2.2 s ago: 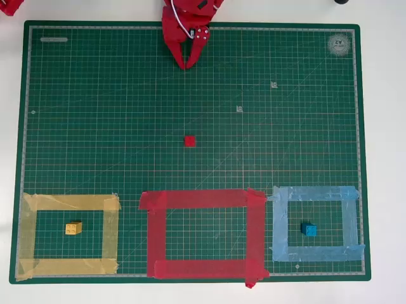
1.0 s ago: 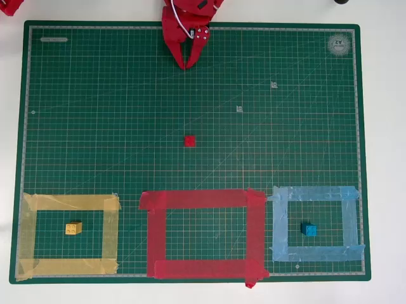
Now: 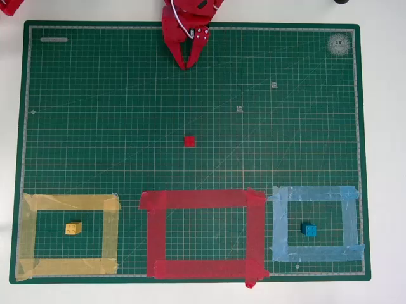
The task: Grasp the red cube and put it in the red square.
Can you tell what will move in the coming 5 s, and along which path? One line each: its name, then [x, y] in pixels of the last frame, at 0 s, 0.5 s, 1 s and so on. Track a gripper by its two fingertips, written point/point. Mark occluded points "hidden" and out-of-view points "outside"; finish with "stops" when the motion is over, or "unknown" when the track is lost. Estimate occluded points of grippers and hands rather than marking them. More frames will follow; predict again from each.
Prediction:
gripper: [185, 69]/[185, 69] [185, 69]/[185, 69] [185, 69]/[185, 69] [185, 69]/[185, 69] [185, 68]/[185, 68] [183, 86]/[183, 86] [187, 127]/[189, 127] [188, 126]/[196, 126] [187, 127]/[195, 127] [183, 132]/[199, 132] [183, 133]/[202, 133]

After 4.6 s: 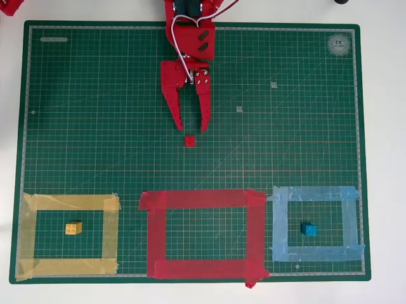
red cube: [190, 141] [190, 141] [190, 141] [190, 141] [190, 141] [187, 141] [189, 148] [191, 173] [171, 225] [169, 250] [192, 234]
gripper: [184, 132]/[201, 132] [182, 134]/[200, 135] [182, 140]/[200, 141] [181, 145]/[200, 146] [182, 143]/[200, 144] [182, 144]/[191, 144] [182, 147]/[190, 147] [195, 172]/[204, 172] [169, 236]/[178, 237] [152, 264]/[161, 266] [188, 237]/[197, 239]

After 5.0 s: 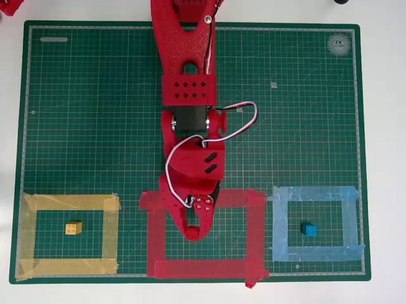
red cube: [192, 234] [219, 235] [246, 237] [235, 230] [224, 224] [219, 219] [216, 220] [215, 218] [214, 215] stops
gripper: [188, 237]/[197, 239] [225, 230]/[233, 233] [241, 241]/[250, 241] [237, 229]/[245, 228] [216, 224]/[224, 224] [215, 219]/[223, 219] [211, 223]/[219, 223] [211, 222]/[220, 222] [207, 221]/[219, 221] [209, 212]/[221, 212] [210, 143]/[212, 143]

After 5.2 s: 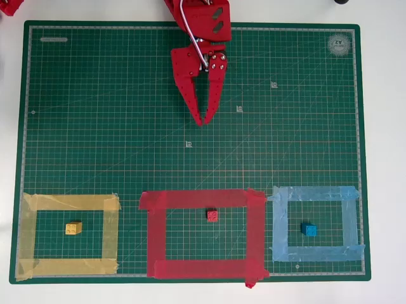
gripper: [203, 126]/[204, 126] [187, 108]/[188, 108] [183, 81]/[184, 82] [183, 69]/[184, 69] stops

